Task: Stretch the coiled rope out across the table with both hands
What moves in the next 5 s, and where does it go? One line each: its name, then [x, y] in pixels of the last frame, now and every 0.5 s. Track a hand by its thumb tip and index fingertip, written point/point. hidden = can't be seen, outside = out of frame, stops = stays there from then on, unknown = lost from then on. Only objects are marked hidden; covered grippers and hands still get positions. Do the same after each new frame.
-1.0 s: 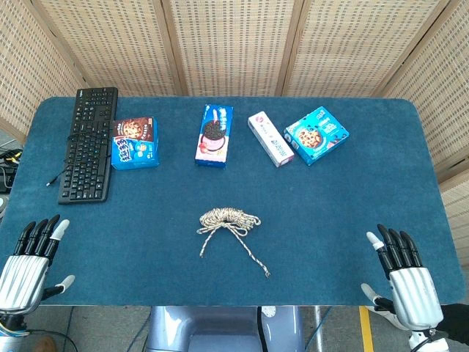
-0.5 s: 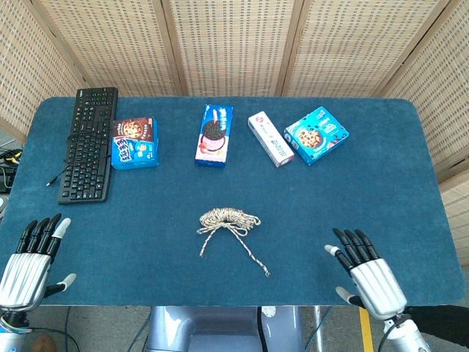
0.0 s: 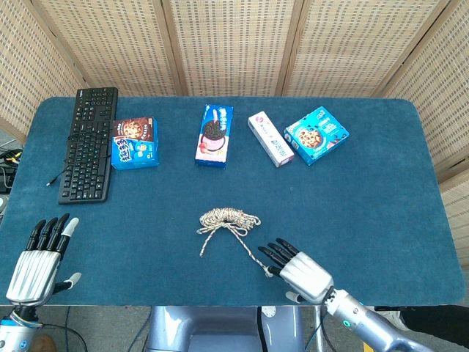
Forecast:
left robot hand: [79, 274]/[76, 219] [81, 274]/[78, 219] [81, 274]/[78, 219] [80, 274]/[78, 219] [81, 274]/[79, 219] [82, 274]/[81, 220] [123, 264]/[141, 228] [187, 245]/[198, 239] [203, 252]/[213, 243] [207, 249]/[215, 246] [210, 249]/[216, 248]
right robot hand: [288, 295]/[267, 273] [271, 283]/[254, 265] [264, 273]/[255, 264] [262, 268]/[254, 261] [260, 266]/[254, 260] [259, 262]/[254, 256] [265, 254]/[259, 249] [267, 250]/[262, 245] stops

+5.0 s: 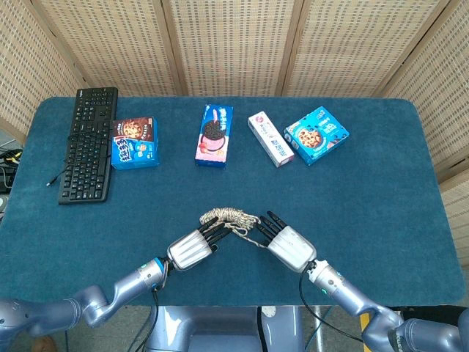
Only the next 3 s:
left robot hand: [210, 249]/[216, 248] [209, 248]/[214, 246] [184, 226]/[190, 221] [145, 208]/[151, 200] [128, 210]/[137, 194] [116, 219]/[125, 184] [104, 223]/[106, 172]
right robot hand: [269, 248]/[264, 243] [271, 247]/[266, 242] [283, 234]/[278, 227] [319, 219]/[314, 211] [336, 218]/[328, 206] [346, 227]/[339, 195] [353, 235]/[353, 183]

